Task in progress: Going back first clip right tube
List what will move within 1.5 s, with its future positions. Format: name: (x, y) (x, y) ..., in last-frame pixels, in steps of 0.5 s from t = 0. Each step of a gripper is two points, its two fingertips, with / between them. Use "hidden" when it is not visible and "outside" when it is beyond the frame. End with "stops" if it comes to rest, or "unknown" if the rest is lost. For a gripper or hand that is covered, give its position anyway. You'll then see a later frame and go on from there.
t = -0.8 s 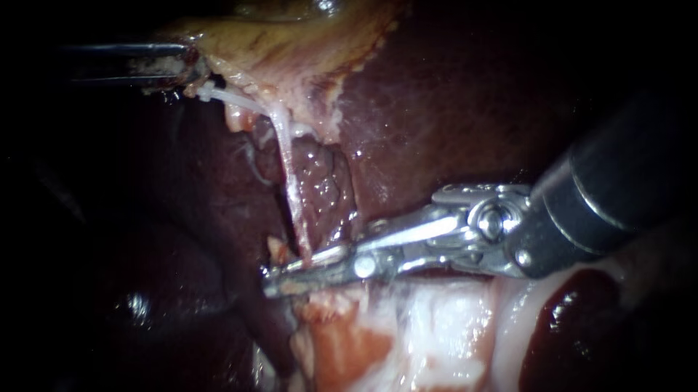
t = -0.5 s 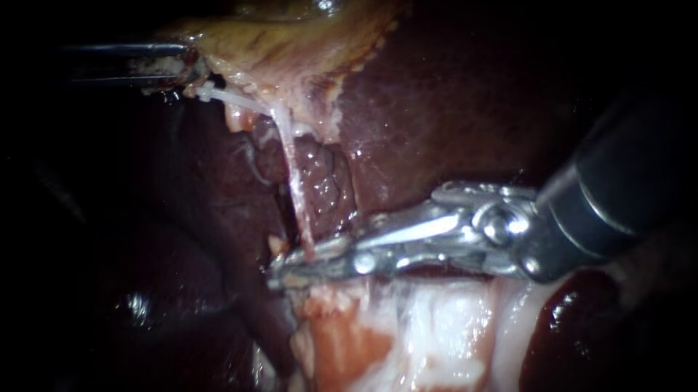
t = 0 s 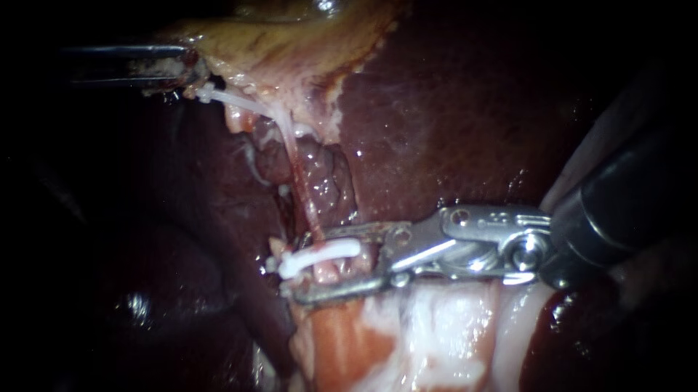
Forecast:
white surgical clip: (320, 256) (318, 256) (328, 266) (336, 274)
yellow-green gallbladder: (297, 49) (297, 49) (315, 57) (330, 63)
left gripper: (201, 54)/(203, 77) (201, 53)/(203, 76) (231, 70)/(231, 94) (255, 84)/(254, 108)
right gripper: (291, 244)/(291, 297) (376, 201)/(376, 270) (401, 197)/(401, 268) (420, 194)/(420, 267)

